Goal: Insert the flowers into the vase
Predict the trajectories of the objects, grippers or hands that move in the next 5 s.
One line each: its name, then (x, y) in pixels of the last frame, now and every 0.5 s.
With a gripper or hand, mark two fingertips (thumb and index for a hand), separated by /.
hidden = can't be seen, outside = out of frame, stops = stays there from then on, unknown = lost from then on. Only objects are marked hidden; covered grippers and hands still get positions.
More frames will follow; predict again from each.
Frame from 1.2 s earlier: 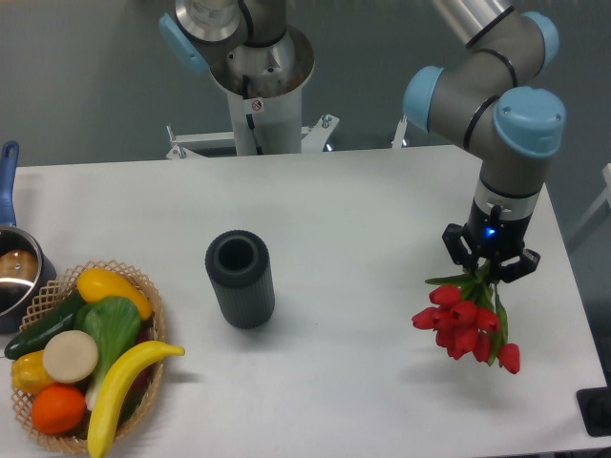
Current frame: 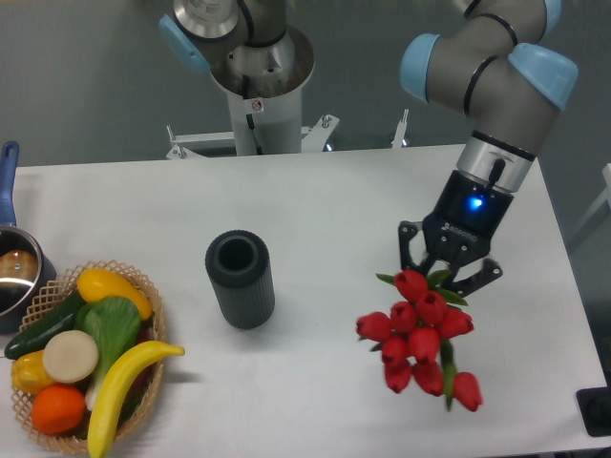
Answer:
red tulip bouquet: (420, 333) (370, 306) (332, 273) (297, 238) (263, 203) (258, 202) (250, 212) (240, 221) (238, 228) (235, 236) (234, 238)
gripper: (417, 311)/(417, 311) (357, 304)/(357, 304) (322, 260)/(322, 260) (283, 220)/(283, 220) (245, 210)/(245, 210) (248, 215)/(248, 215) (241, 225)/(241, 224) (235, 236)/(224, 223) (273, 253)/(231, 208) (287, 252)/(244, 210) (372, 239)/(320, 205)

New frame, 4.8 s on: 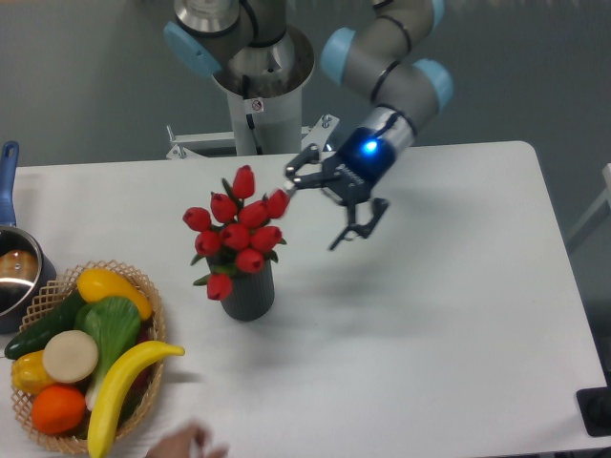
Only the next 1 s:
red tulip bouquet: (236, 238) (231, 239) (226, 265)
dark ribbed vase: (242, 272) (242, 272) (240, 298)
human hand: (225, 449)/(199, 427) (268, 303)/(189, 269) (267, 313)/(200, 289)
gripper: (324, 248)/(277, 210) (406, 233)/(351, 203) (482, 252)/(425, 230)

